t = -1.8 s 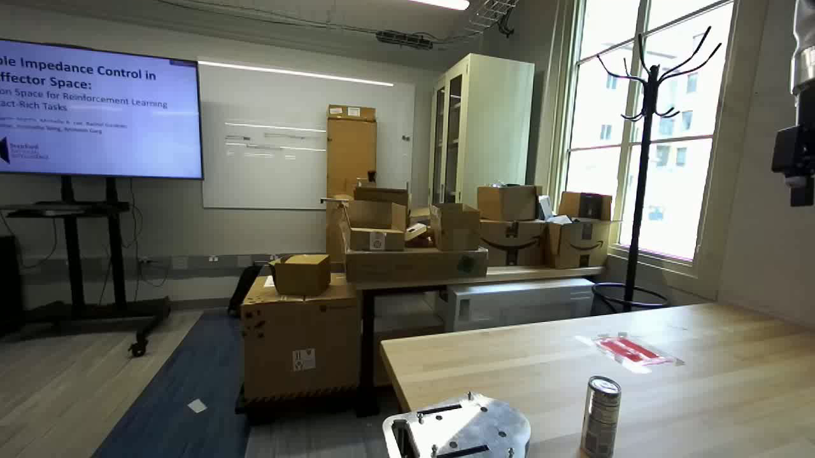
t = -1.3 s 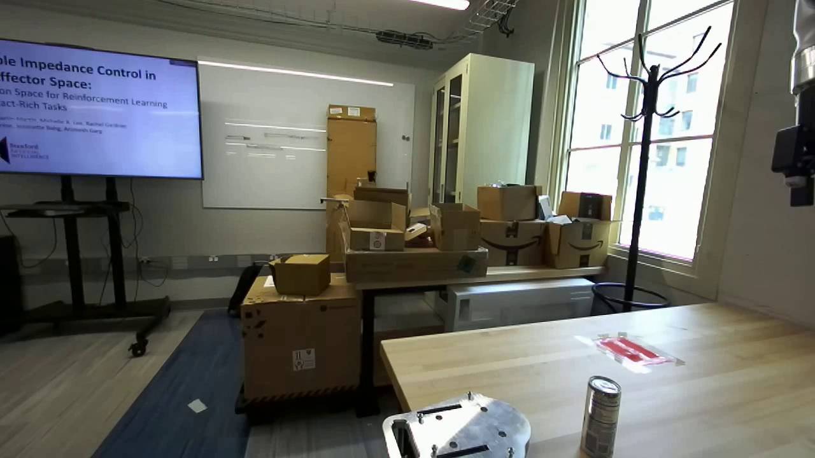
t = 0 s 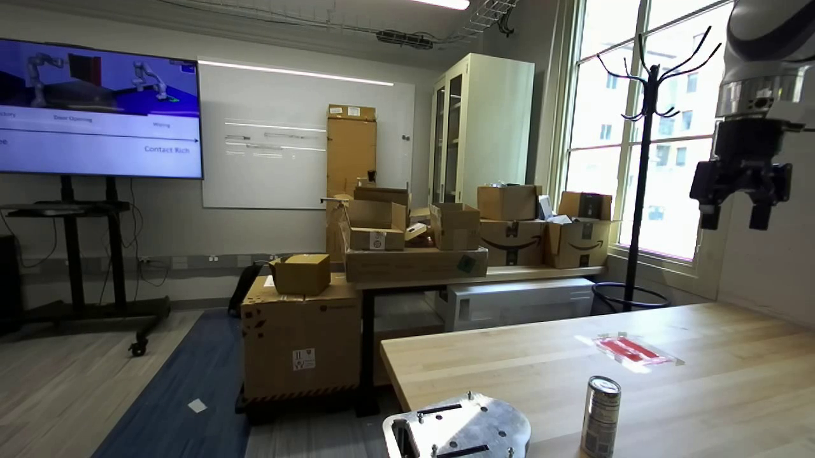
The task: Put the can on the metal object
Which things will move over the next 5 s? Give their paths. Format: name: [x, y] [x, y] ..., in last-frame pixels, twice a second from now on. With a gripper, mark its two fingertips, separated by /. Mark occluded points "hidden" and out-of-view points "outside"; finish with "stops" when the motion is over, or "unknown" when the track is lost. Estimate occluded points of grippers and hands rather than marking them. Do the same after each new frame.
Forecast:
silver drink can: [600, 420] [600, 420] [600, 420] [600, 420] [600, 420] [600, 420] [600, 420] [600, 420] [600, 420] [604, 418] [605, 397]
gripper: [755, 229]/[712, 229] [703, 271]/[666, 275] [672, 302]/[638, 309] [642, 325]/[611, 335] [630, 345]/[601, 358] [629, 373]/[600, 388] [622, 380]/[593, 395] [619, 384]/[589, 398] [621, 387]/[591, 400] [617, 395]/[596, 405] [619, 388]/[600, 396]

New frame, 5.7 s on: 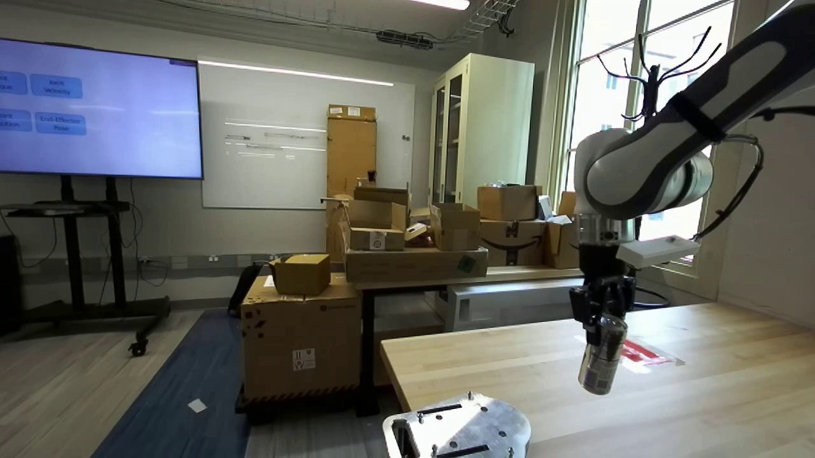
silver drink can: [602, 355] [556, 336] [531, 351] [508, 363] [494, 375] [485, 387] [477, 396] stops
gripper: [613, 335]/[595, 343] [564, 312]/[547, 324] [536, 329]/[521, 345] [511, 343]/[496, 358] [495, 351]/[480, 365] [488, 365]/[472, 377] [482, 373]/[466, 385] [481, 372]/[464, 384] [486, 356]/[460, 374] [506, 297]/[480, 311] [599, 270]/[570, 282]

